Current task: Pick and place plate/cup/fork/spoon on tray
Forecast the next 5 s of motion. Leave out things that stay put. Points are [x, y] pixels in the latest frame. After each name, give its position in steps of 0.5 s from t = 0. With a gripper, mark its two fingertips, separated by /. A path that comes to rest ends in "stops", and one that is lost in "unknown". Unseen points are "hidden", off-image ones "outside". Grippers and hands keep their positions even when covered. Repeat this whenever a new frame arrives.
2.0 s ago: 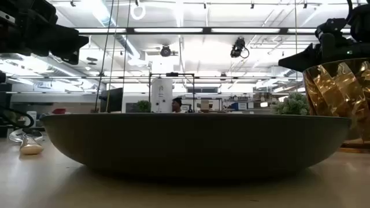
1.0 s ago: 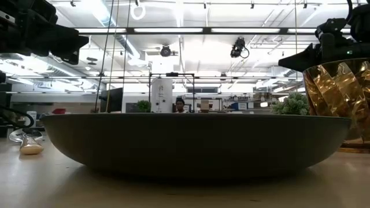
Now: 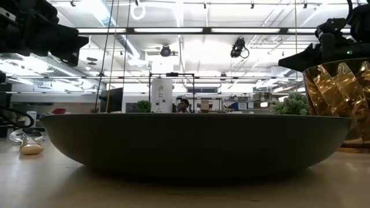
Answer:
robot's right gripper: [279, 63]/[279, 64] [279, 61]/[279, 62] [279, 58]/[279, 60] [284, 36]/[283, 39] [290, 31]/[288, 34] [291, 38]/[290, 41] [288, 25]/[286, 30] [306, 52]/[298, 60] [317, 75]/[306, 78] [321, 94]/[312, 94] [321, 94]/[319, 95]

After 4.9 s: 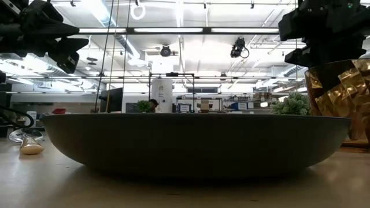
gold faceted cup: [350, 105] [343, 98] [342, 96] [333, 89] [319, 78] [313, 74] [313, 75] [315, 74] [310, 76] [277, 84] [248, 95]
robot's right gripper: [321, 94]/[318, 95] [314, 86]/[314, 86] [315, 84]/[315, 84] [313, 85]/[313, 85] [299, 69]/[299, 69] [297, 69]/[296, 69] [297, 69]/[297, 69] [298, 69]/[298, 69] [296, 72]/[296, 72] [268, 74]/[268, 74] [247, 87]/[247, 87]

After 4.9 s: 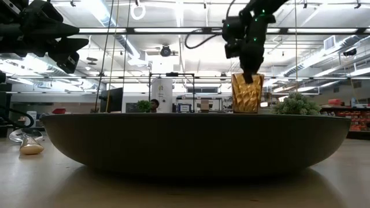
gold faceted cup: [247, 95] [250, 97] [246, 96] [251, 103] [256, 109] [261, 115] stops
robot's right gripper: [246, 86]/[246, 86] [251, 89]/[251, 89] [248, 88]/[248, 88] [246, 88]/[246, 88] [258, 101]/[258, 101] [263, 105]/[263, 105] [262, 105]/[262, 105] [261, 105]/[263, 105] [262, 105]/[264, 106] [262, 105]/[265, 106] [258, 104]/[261, 105]

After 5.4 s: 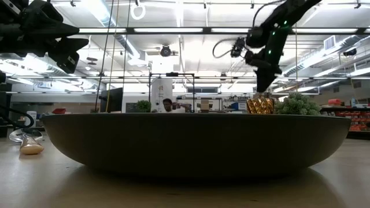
robot's left gripper: [87, 42]/[78, 32] [87, 42]/[78, 32] [88, 40]/[80, 29] [91, 23]/[84, 10] [91, 51]/[86, 40] [93, 53]/[87, 40] [87, 56]/[79, 41] [88, 58]/[81, 42] [84, 69]/[79, 52] [90, 64]/[85, 44] [88, 67]/[85, 48]
robot's right gripper: [258, 90]/[261, 91] [240, 54]/[242, 58] [217, 34]/[217, 42] [230, 39]/[230, 50] [252, 56]/[249, 67] [261, 56]/[256, 67] [264, 58]/[259, 68] [268, 55]/[262, 66] [268, 55]/[262, 66] [270, 54]/[264, 65] [272, 54]/[265, 65]

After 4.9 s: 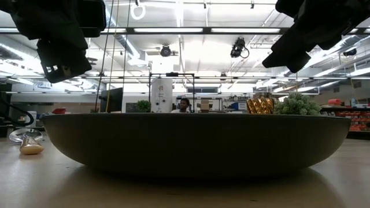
dark green plate: [196, 144] [196, 144] [196, 144] [196, 144] [196, 144] [195, 144] [195, 144] [203, 106] [214, 57] [222, 77] [230, 101]
robot's left gripper: [88, 67]/[85, 48] [76, 75]/[76, 55] [73, 89]/[76, 72] [58, 84]/[62, 69] [80, 115]/[89, 108] [98, 127]/[108, 119] [104, 134]/[111, 129] [110, 132]/[111, 132] [138, 106]/[139, 105] [167, 95]/[168, 95] [186, 108]/[187, 108]
robot's right gripper: [271, 53]/[264, 65] [278, 68]/[269, 75] [277, 63]/[269, 67] [285, 52]/[275, 59] [284, 48]/[274, 55] [285, 49]/[274, 56] [284, 46]/[273, 53] [284, 46]/[273, 53] [290, 46]/[280, 55] [291, 42]/[284, 51] [278, 39]/[274, 47]

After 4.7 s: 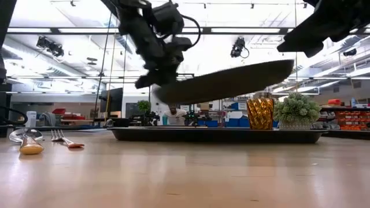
dark green plate: [225, 83] [234, 113] [241, 117] [241, 123] [240, 127] stops
robot's left gripper: [179, 97]/[180, 96] [192, 116]/[192, 116] [200, 119]/[200, 119] [196, 121]/[201, 119] [191, 124]/[196, 124] [195, 104]/[198, 103] [170, 87]/[173, 85] [152, 63]/[158, 56] [96, 59]/[109, 55] [82, 83]/[89, 84] [92, 105]/[93, 105]
robot's right gripper: [284, 42]/[279, 50] [274, 36]/[271, 44] [272, 34]/[269, 42] [271, 29]/[268, 38] [270, 25]/[267, 34] [270, 25]/[267, 34] [267, 25]/[265, 31] [270, 12]/[266, 17] [277, 21]/[269, 24] [290, 13]/[278, 18] outside/[289, 6]

